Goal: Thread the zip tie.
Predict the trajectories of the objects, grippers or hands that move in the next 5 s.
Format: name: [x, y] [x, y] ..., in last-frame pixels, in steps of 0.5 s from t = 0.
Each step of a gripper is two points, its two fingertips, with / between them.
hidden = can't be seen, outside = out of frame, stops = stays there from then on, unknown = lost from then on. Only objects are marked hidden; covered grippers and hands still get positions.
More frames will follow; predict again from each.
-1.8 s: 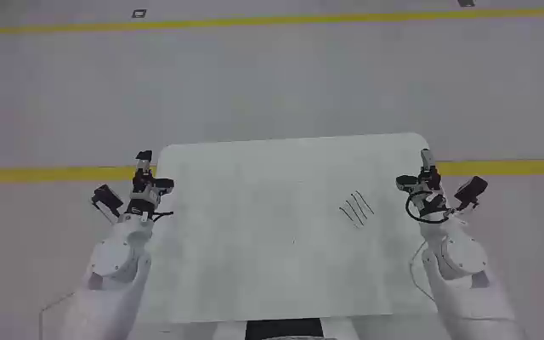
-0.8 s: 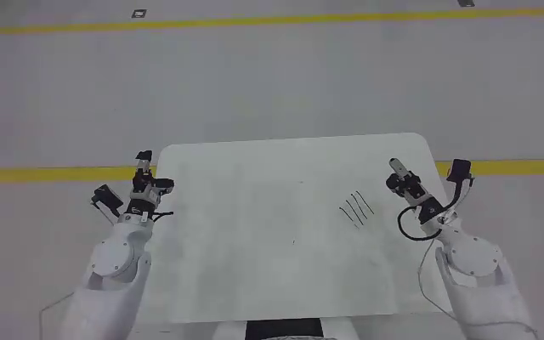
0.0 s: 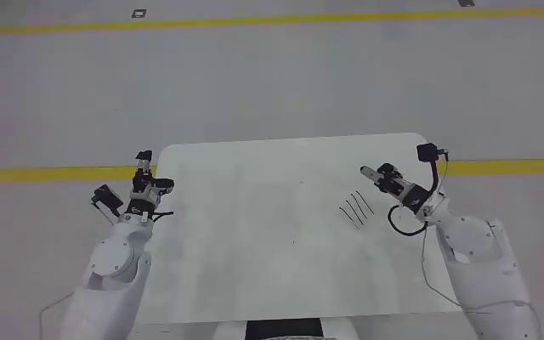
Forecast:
robot's right gripper: [361, 169]/[379, 170] [352, 179]/[375, 176] [331, 185]/[364, 166] [328, 193]/[360, 171] [337, 210]/[368, 179] [335, 215]/[365, 182] [342, 228]/[369, 195] [342, 231]/[369, 199] [339, 230]/[367, 199] [342, 223]/[364, 199] [348, 215]/[358, 205]

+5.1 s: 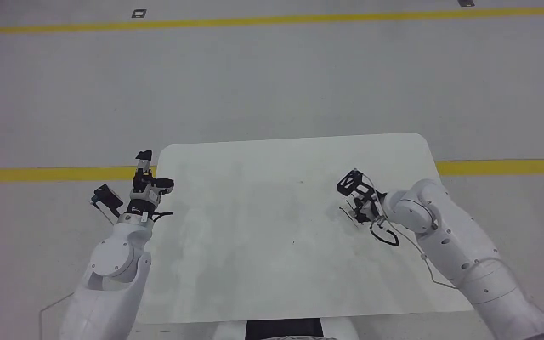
black zip tie: [355, 212] [355, 212] [355, 212] [354, 210] [354, 205] [347, 207] [345, 207] [334, 205] [329, 203] [331, 195] [333, 191]
robot's left gripper: [167, 181]/[146, 152] [167, 181]/[146, 152] [167, 181]/[146, 152] [167, 181]/[146, 152] [167, 181]/[146, 152] [167, 181]/[146, 152] [167, 181]/[146, 152] [167, 181]/[146, 152] [167, 181]/[146, 152] [188, 179]/[176, 151] [223, 183]/[221, 156]
robot's right gripper: [349, 216]/[358, 206] [350, 215]/[355, 210] [348, 212]/[353, 207] [350, 210]/[352, 208] [352, 202]/[352, 202] [344, 202]/[344, 202] [341, 204]/[342, 204] [331, 200]/[332, 200] [325, 198]/[325, 198] [329, 190]/[329, 190] [332, 184]/[332, 184]

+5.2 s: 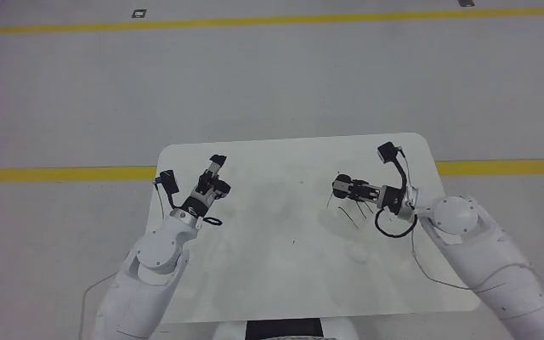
black zip tie: [333, 190] [339, 169] stops
robot's left gripper: [223, 183]/[221, 156] [223, 183]/[221, 156] [249, 181]/[268, 169] [257, 181]/[281, 177] [271, 181]/[308, 196] [292, 176]/[329, 208] [297, 177]/[332, 214] [314, 165]/[345, 213] [318, 161]/[351, 209] stops
robot's right gripper: [331, 184]/[332, 184] [339, 163]/[339, 163] stops

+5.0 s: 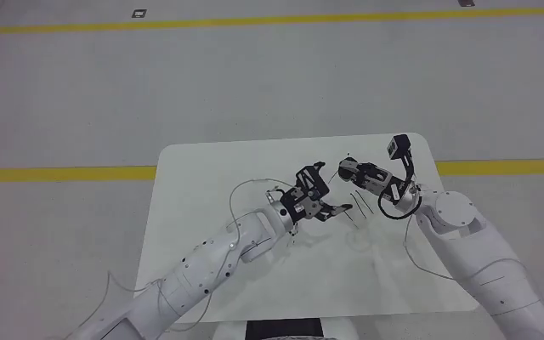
black zip tie: [339, 169] [339, 169] [339, 169] [339, 169] [339, 169] [339, 169] [339, 168] [335, 167] [327, 169] [319, 175] [307, 184]
robot's left gripper: [319, 160]/[352, 206] [330, 166]/[347, 189] [338, 176]/[338, 176] [336, 172]/[340, 176] [335, 169]/[338, 172] [337, 167]/[340, 171] [338, 169]/[338, 169] [334, 167]/[335, 167] [320, 168]/[321, 169] [316, 175]/[316, 175] [301, 182]/[302, 182]
robot's right gripper: [339, 163]/[339, 163] [339, 163]/[339, 163] [339, 163]/[339, 163] [339, 163]/[339, 163] [339, 163]/[339, 163] [339, 163]/[339, 163] [339, 163]/[339, 163] [340, 159]/[338, 167] [349, 153]/[342, 177] [349, 153]/[342, 177] [343, 172]/[344, 186]

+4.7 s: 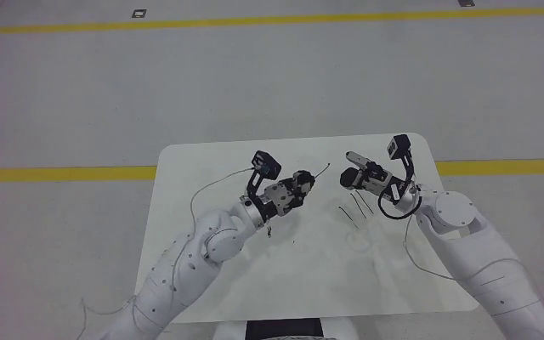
black zip tie: [315, 177] [301, 189] [306, 195] [315, 208] stops
robot's left gripper: [314, 176]/[314, 176] [300, 188]/[300, 188] [305, 194]/[305, 194] [311, 208]/[311, 208] stops
robot's right gripper: [349, 153]/[342, 177] [339, 186]/[342, 193] [341, 187]/[339, 197] [348, 190]/[331, 206] [348, 187]/[325, 208] [343, 187]/[324, 206] [330, 197]/[328, 199] [330, 199]/[325, 204] [332, 198]/[327, 204] [330, 201]/[328, 204] [328, 209]/[327, 210]

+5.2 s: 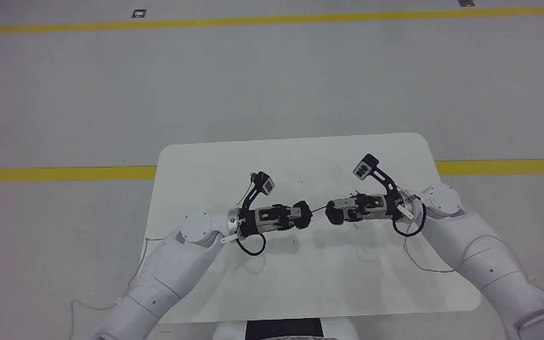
black zip tie: [316, 210] [315, 209] [314, 208] [300, 199] [280, 188] [275, 185] [275, 185] [277, 186] [283, 194] [290, 206] [298, 219]
robot's left gripper: [312, 210]/[312, 210] [312, 210]/[312, 210] [312, 210]/[312, 210] [291, 196]/[291, 196] [270, 188]/[270, 188] [270, 188]/[270, 188] [270, 188]/[270, 188] [270, 188]/[270, 188] [279, 199]/[278, 199] [286, 208]/[286, 208] [295, 222]/[295, 222]
robot's right gripper: [334, 205]/[327, 213] [347, 197]/[328, 219] [347, 197]/[328, 219] [347, 197]/[328, 219] [347, 197]/[328, 219] [347, 197]/[328, 219] [348, 194]/[330, 214] [348, 192]/[330, 212] [355, 191]/[334, 213] [353, 194]/[332, 216] [345, 201]/[325, 222]

